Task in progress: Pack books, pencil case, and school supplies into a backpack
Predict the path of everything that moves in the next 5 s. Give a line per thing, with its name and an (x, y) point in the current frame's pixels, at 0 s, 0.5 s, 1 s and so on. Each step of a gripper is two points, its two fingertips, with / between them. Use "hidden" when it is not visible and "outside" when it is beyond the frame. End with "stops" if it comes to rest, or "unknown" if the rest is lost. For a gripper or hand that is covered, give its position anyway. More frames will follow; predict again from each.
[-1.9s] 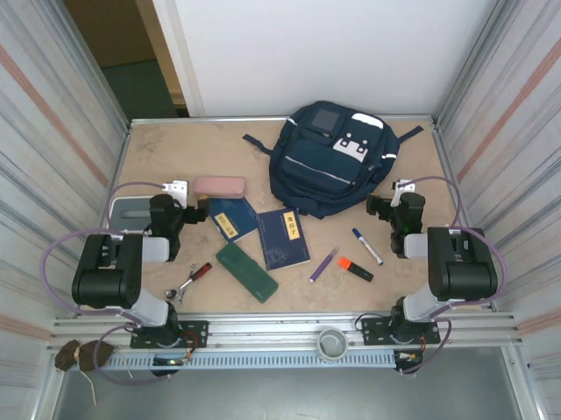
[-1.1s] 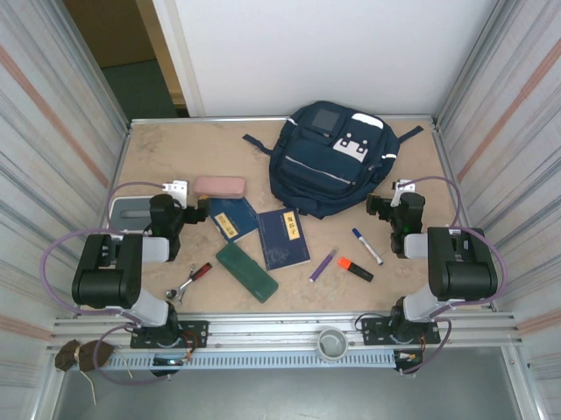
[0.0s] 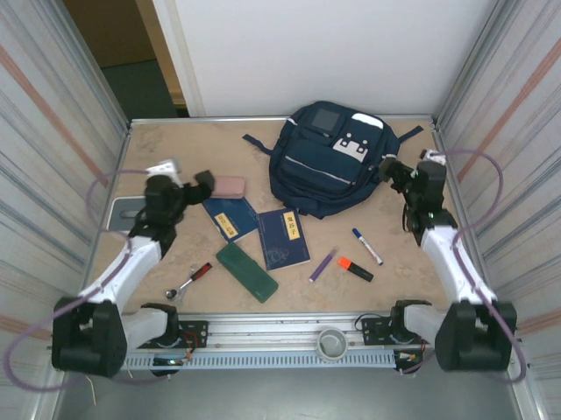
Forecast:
navy backpack: (333, 158) (333, 158) (335, 158) (327, 157) (323, 153) (318, 152) (308, 154) (304, 153) (303, 153) (305, 153) (312, 153)
left gripper: (213, 175)/(210, 173) (294, 181)/(290, 184) (292, 186)/(290, 188) (270, 162)/(267, 164) (267, 153)/(266, 155) (257, 146)/(254, 151) (245, 144)/(235, 156) (296, 199)/(288, 202) (315, 195)/(310, 197) (320, 187)/(317, 190) (309, 188)/(307, 189)
right gripper: (381, 162)/(384, 161) (374, 165)/(385, 178) (373, 174)/(378, 179) (362, 172)/(368, 179) (366, 179)/(378, 199) (363, 168)/(366, 173) (339, 163)/(341, 168) (331, 160)/(334, 166) (330, 160)/(333, 165) (334, 160)/(336, 166) (348, 164)/(352, 170)

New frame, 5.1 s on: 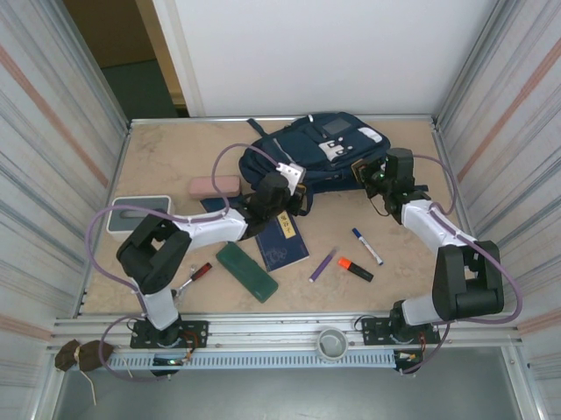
navy backpack: (314, 153) (319, 153) (323, 153) (330, 156) (337, 158) (345, 160) (350, 162) (349, 164) stops
left gripper: (306, 189)/(303, 190) (302, 192)/(299, 192) (316, 201)/(313, 199) (309, 199)/(306, 198) (302, 197)/(299, 196) (313, 198)/(310, 197) (322, 201)/(319, 200) (310, 205)/(308, 203) (329, 209)/(326, 206) (348, 213)/(345, 210) (323, 207)/(321, 205)
right gripper: (352, 165)/(356, 171) (362, 165)/(366, 170) (366, 165)/(379, 185) (366, 167)/(376, 181) (367, 169)/(373, 177) (358, 180)/(363, 186) (356, 188)/(361, 193) (373, 184)/(377, 189) (372, 193)/(380, 201) (372, 201)/(382, 213) (386, 199)/(389, 202)

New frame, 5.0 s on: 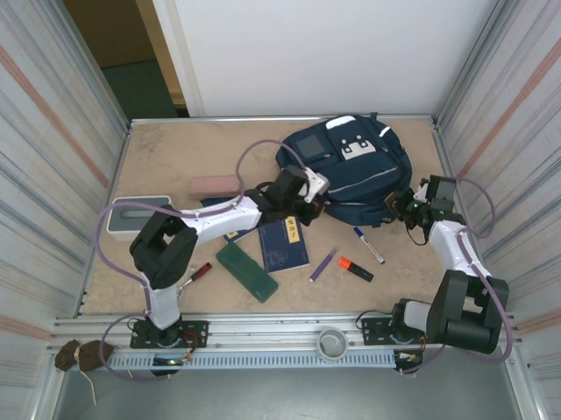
navy backpack: (347, 167) (340, 162) (327, 161) (320, 160) (317, 160) (315, 160) (312, 161) stops
left gripper: (323, 207)/(321, 205) (288, 182)/(285, 182) (269, 174)/(265, 178) (303, 190)/(295, 191) (321, 192)/(313, 189) (321, 181)/(314, 179) (316, 167)/(311, 168) (311, 154)/(308, 156) (298, 176)/(295, 179) (282, 206)/(279, 210) (270, 229)/(266, 233)
right gripper: (386, 199)/(389, 202) (380, 192)/(383, 197) (353, 194)/(358, 199) (342, 188)/(348, 195) (344, 198)/(348, 201) (340, 202)/(345, 206) (334, 205)/(339, 209) (328, 208)/(334, 212) (315, 215)/(321, 219) (301, 223)/(306, 228) (290, 228)/(296, 233)

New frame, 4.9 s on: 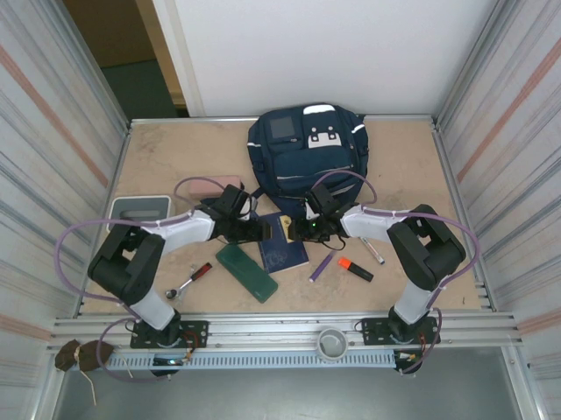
large navy book with yellow label: (281, 241) (281, 232) (280, 223) (279, 213) (289, 190) (323, 172) (361, 177) (374, 186) (358, 191) hidden hidden
left gripper: (270, 231)/(266, 234) (269, 223)/(265, 226) (268, 214)/(265, 218) (267, 206)/(265, 209) (276, 183)/(274, 187) (288, 168)/(282, 176) (315, 183)/(307, 184) (323, 186)/(317, 184) (311, 159)/(308, 159) (309, 142)/(306, 144) (314, 142)/(311, 145)
right gripper: (289, 230)/(295, 234) (292, 221)/(302, 227) (295, 211)/(309, 219) (297, 202)/(316, 212) (301, 187)/(309, 192) (331, 173)/(335, 177) (370, 178)/(373, 182) (382, 185)/(386, 190) (367, 190)/(370, 195) (337, 175)/(341, 179) (322, 158)/(329, 166)

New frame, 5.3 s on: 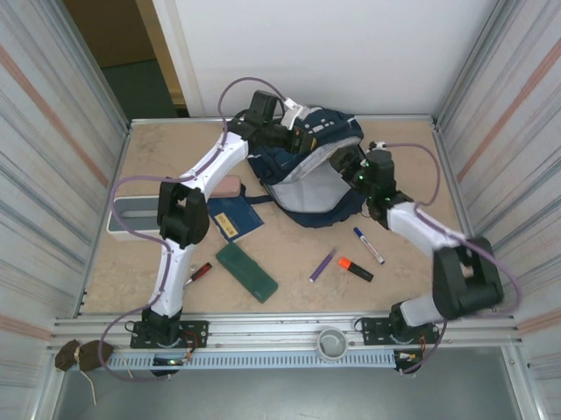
blue book with yellow label: (232, 215) (232, 215) (232, 216) (233, 216) (235, 215) (238, 214) (242, 209) (268, 194) (326, 167) (376, 159) (391, 176)
left gripper: (316, 144)/(313, 146) (268, 179)/(261, 184) (224, 211)/(220, 216) (224, 216)/(221, 219) (224, 214)/(221, 217) (224, 211)/(222, 214) (227, 205)/(224, 209) (244, 197)/(240, 200) (279, 188)/(272, 192) (317, 189)/(307, 189) (331, 192)/(323, 188)
right gripper: (330, 157)/(341, 171) (287, 192)/(300, 200) (234, 208)/(242, 211) (235, 210)/(243, 212) (240, 210)/(249, 213) (245, 209)/(255, 213) (254, 206)/(268, 212) (281, 193)/(296, 200) (332, 169)/(340, 174) (378, 162)/(382, 166) (391, 178)/(395, 183)

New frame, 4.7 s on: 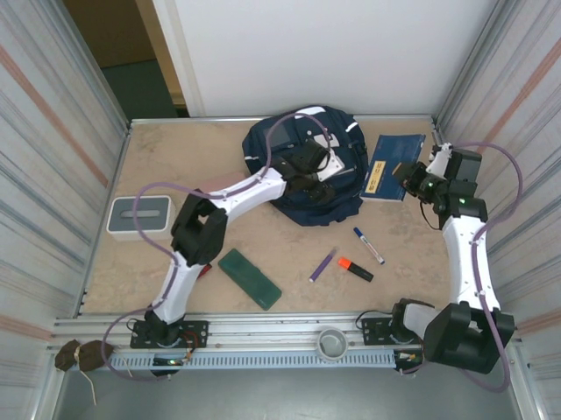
navy backpack: (307, 163) (307, 163) (303, 163) (304, 166) (303, 165) (304, 164) (306, 162) (310, 159) (313, 155) (317, 152) (322, 150)
blue book with yellow label: (393, 167) (389, 182) (357, 182) (330, 165) hidden hidden hidden hidden hidden hidden hidden
left gripper: (334, 194)/(323, 192) (329, 190)/(323, 186) (311, 146)/(308, 148) (312, 139)/(309, 142) (314, 136)/(312, 139) (317, 140)/(315, 143) (294, 156)/(287, 161) (283, 175)/(276, 172) (278, 194)/(272, 180) (277, 202)/(273, 184) (282, 192)/(279, 180)
right gripper: (393, 170)/(396, 174) (390, 184)/(394, 188) (359, 183)/(364, 187) (335, 167)/(339, 171) (318, 162)/(322, 166) (342, 163)/(352, 175) (324, 187)/(334, 196) (327, 190)/(336, 196) (338, 185)/(346, 191) (337, 188)/(344, 193) (315, 202)/(323, 206)

